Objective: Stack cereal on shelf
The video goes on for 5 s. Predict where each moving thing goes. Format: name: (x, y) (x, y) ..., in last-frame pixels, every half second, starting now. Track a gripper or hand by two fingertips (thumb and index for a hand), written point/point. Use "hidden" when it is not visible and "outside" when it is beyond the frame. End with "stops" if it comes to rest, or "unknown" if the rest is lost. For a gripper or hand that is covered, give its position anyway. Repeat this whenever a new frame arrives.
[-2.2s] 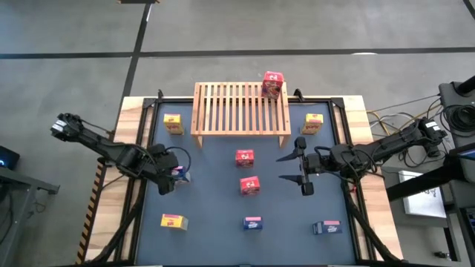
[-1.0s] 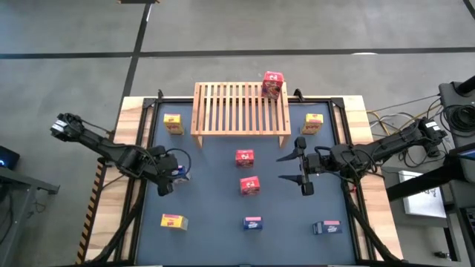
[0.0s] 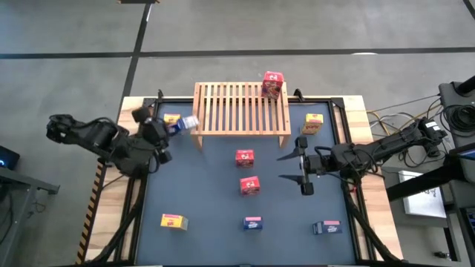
blue cereal box: (183, 125) (194, 104) (202, 89) (206, 89) (209, 88) stops
robot's left gripper: (174, 123)/(177, 129) (183, 104)/(187, 109) (193, 90)/(196, 95) (197, 84)/(200, 89) (200, 78)/(202, 84) (208, 81)/(210, 87) (207, 77)/(210, 87) (201, 68)/(204, 79) (196, 71)/(200, 82) (193, 80)/(200, 92) (197, 80)/(206, 94)
robot's right gripper: (278, 175)/(277, 161) (279, 172)/(279, 157) (279, 172)/(279, 157) (275, 156)/(276, 142) stops

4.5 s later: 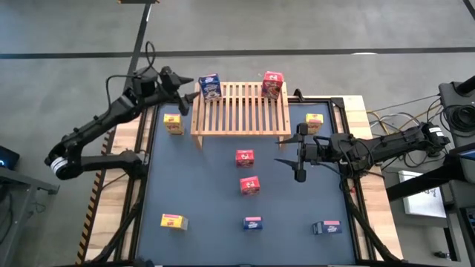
human hand: outside (160, 265)/(157, 259) (169, 259)/(166, 253) (170, 257)/(166, 250) (170, 254)/(167, 248) (173, 247)/(171, 240) (177, 237)/(175, 230) (177, 237)/(174, 230) (176, 240)/(174, 233) (176, 241)/(174, 234) (173, 244)/(170, 237)
robot's left gripper: (193, 80)/(200, 92) (197, 80)/(206, 94) (208, 83)/(215, 95) (209, 84)/(211, 90) (209, 83)/(211, 89) (209, 79)/(210, 86) (215, 84)/(215, 89) (213, 82)/(214, 88) (213, 85)/(213, 92) stops

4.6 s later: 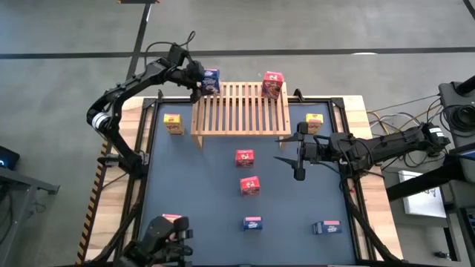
human hand: (176, 242)/(174, 234) (172, 244)/(170, 238) (168, 247)/(166, 241) (165, 249)/(163, 243) outside outside outside outside outside outside outside
robot's left gripper: (212, 85)/(213, 94) (209, 84)/(210, 93) (205, 84)/(207, 94) (203, 83)/(205, 93) (194, 82)/(197, 92) (181, 89)/(184, 97) (180, 105)/(184, 111) (179, 108)/(182, 113) (184, 114)/(186, 120) (191, 121)/(193, 129) (197, 130)/(198, 138)

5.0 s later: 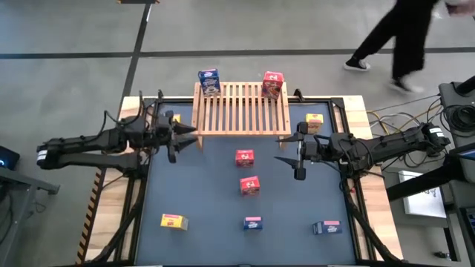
robot's left gripper: (197, 130)/(198, 138) (198, 128)/(199, 137) (204, 137)/(205, 146) (205, 137)/(206, 147) (207, 142)/(208, 151) (206, 169)/(206, 175) (208, 185)/(209, 191) (207, 180)/(209, 194) (194, 190)/(197, 204) (186, 198)/(188, 213) (172, 213)/(174, 228)
robot's right gripper: (274, 156)/(275, 142) (273, 156)/(274, 142) (279, 162)/(278, 148) (293, 146)/(297, 133) (290, 148)/(294, 136) (286, 153)/(289, 140) (284, 158)/(286, 145) (283, 158)/(285, 145) stops

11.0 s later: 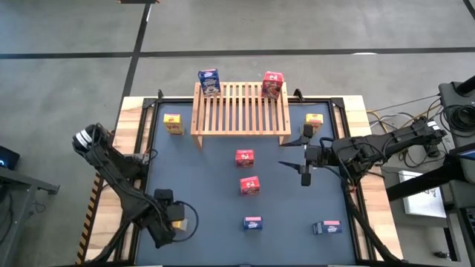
yellow cereal box: (174, 222) (174, 220) (175, 220) (176, 220) (176, 220) (178, 211) (185, 190) (197, 178) (222, 172) (233, 155) (235, 149)
robot's left gripper: (173, 212)/(173, 228) (172, 211)/(173, 225) (177, 214)/(179, 227) (181, 216)/(182, 228) (181, 220)/(181, 228) (182, 204)/(185, 215) (187, 180)/(191, 191) (200, 172)/(204, 183) (229, 165)/(231, 177) (239, 147)/(240, 159) (239, 136)/(241, 148)
robot's right gripper: (278, 161)/(279, 147) (278, 161)/(279, 146) (278, 159)/(279, 144) (271, 162)/(272, 147) (266, 163)/(267, 149) (269, 166)/(269, 151) (283, 170)/(281, 154) (276, 159)/(274, 144) (288, 160)/(285, 144) (272, 160)/(270, 145) (266, 148)/(266, 134)

